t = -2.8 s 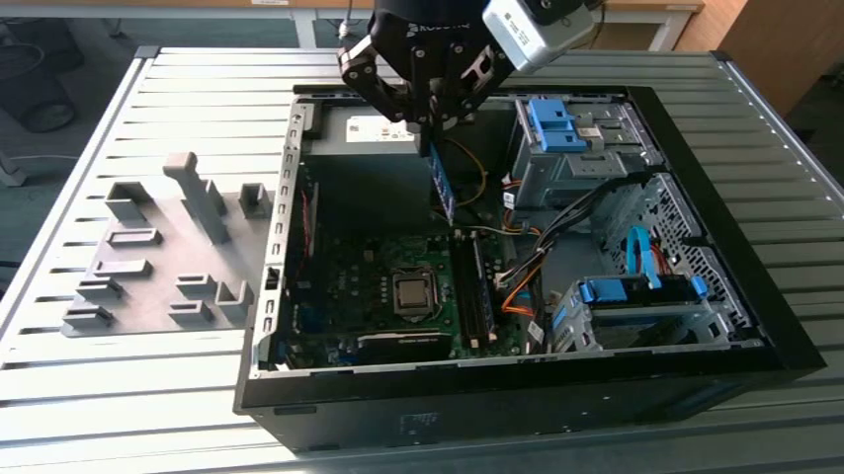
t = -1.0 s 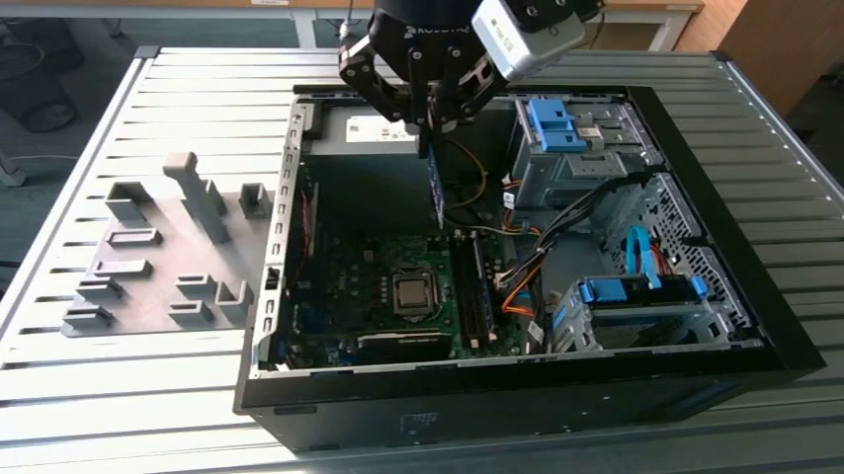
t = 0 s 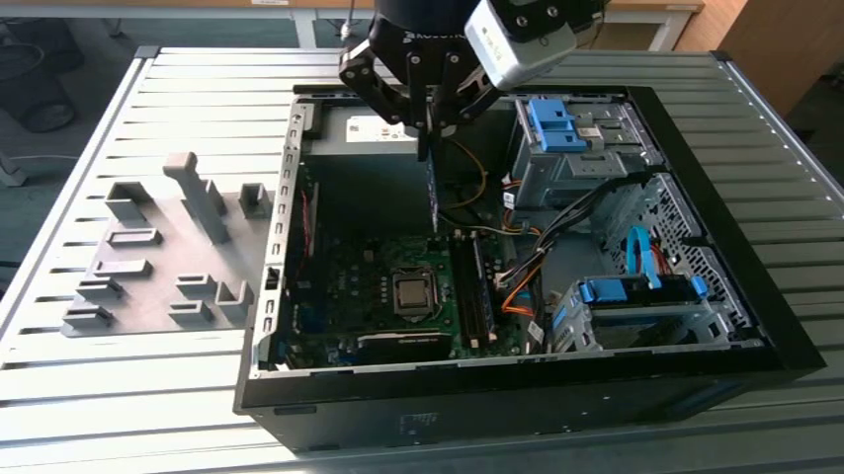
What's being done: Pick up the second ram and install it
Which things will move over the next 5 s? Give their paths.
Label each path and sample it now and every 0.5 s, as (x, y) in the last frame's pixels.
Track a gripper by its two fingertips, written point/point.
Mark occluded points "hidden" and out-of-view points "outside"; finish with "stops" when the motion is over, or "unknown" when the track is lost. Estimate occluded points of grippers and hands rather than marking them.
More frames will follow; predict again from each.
blue RAM stick: (429, 163) (434, 166) (438, 168) (444, 169) (454, 173) (461, 176) (466, 180) (467, 182) stops
gripper: (429, 167)/(425, 167) (436, 170)/(431, 170) (437, 171)/(432, 171) (443, 171)/(439, 172) (453, 176)/(448, 176) (458, 180)/(453, 180) (463, 182)/(459, 182) (467, 187)/(463, 187) stops

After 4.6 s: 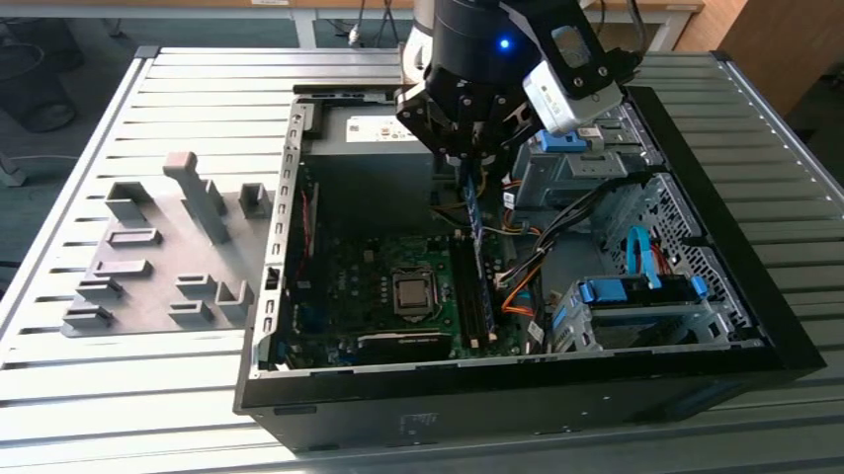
blue RAM stick: (470, 188) (470, 188) (469, 190) (468, 192) (468, 194) (469, 198) (470, 202) (470, 205) (470, 209) (470, 213) (471, 216)
gripper: (467, 190)/(462, 190) (467, 190)/(462, 190) (466, 189)/(461, 190) (465, 192)/(460, 193) (465, 194)/(460, 194) (467, 198)/(463, 198) (468, 201)/(464, 201) (467, 205)/(463, 205) (467, 207)/(463, 207) stops

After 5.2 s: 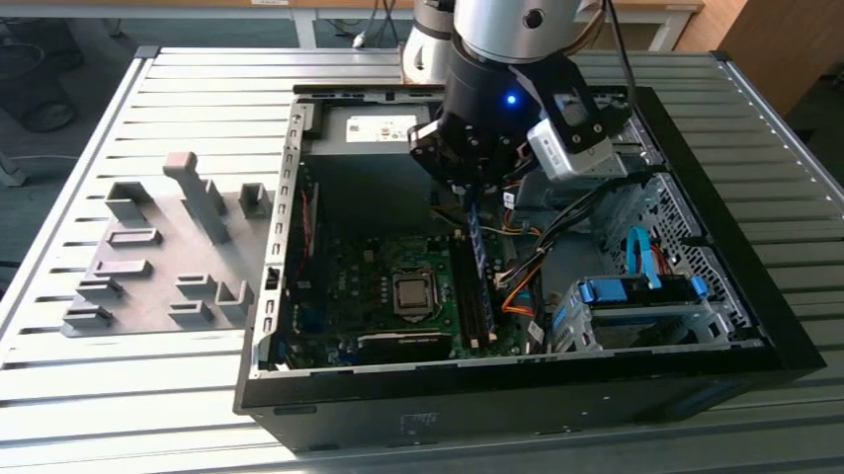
blue RAM stick: (472, 217) (473, 222) (473, 227) (473, 231) (473, 235) (473, 239) (472, 242) (472, 245) (472, 248) stops
gripper: (469, 214)/(465, 214) (472, 216)/(468, 216) (473, 220)/(469, 220) (472, 224)/(468, 224) (471, 227)/(468, 228) (471, 231)/(467, 231) (471, 233)/(467, 234) (470, 237)/(466, 237) (470, 239)/(466, 239) stops

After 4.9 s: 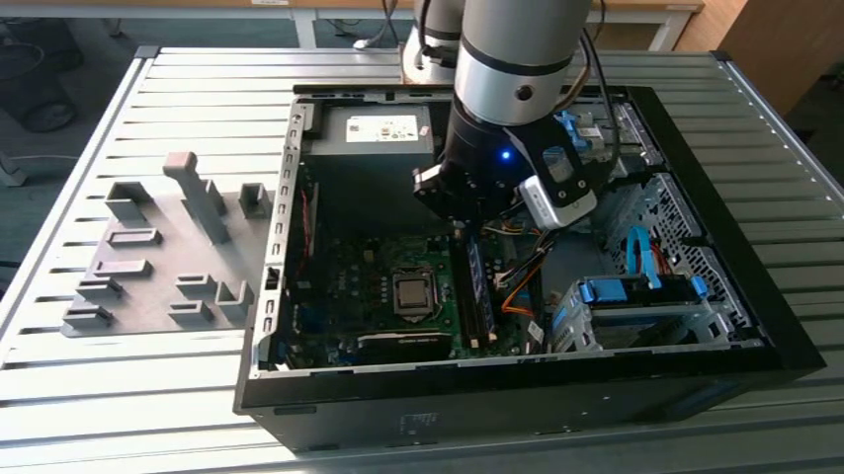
blue RAM stick: (472, 253) (473, 256) (474, 259) (474, 262) (475, 264) (476, 265) (476, 266) (476, 269) (475, 274) (475, 279) (475, 283)
gripper: (469, 243)/(465, 244) (470, 247)/(466, 247) (471, 249)/(467, 249) (471, 251)/(468, 251) (471, 253)/(467, 253) (471, 253)/(467, 253) (471, 254)/(468, 254) (471, 258)/(468, 258) (471, 262)/(467, 262) (470, 265)/(466, 265) (469, 269)/(465, 269)

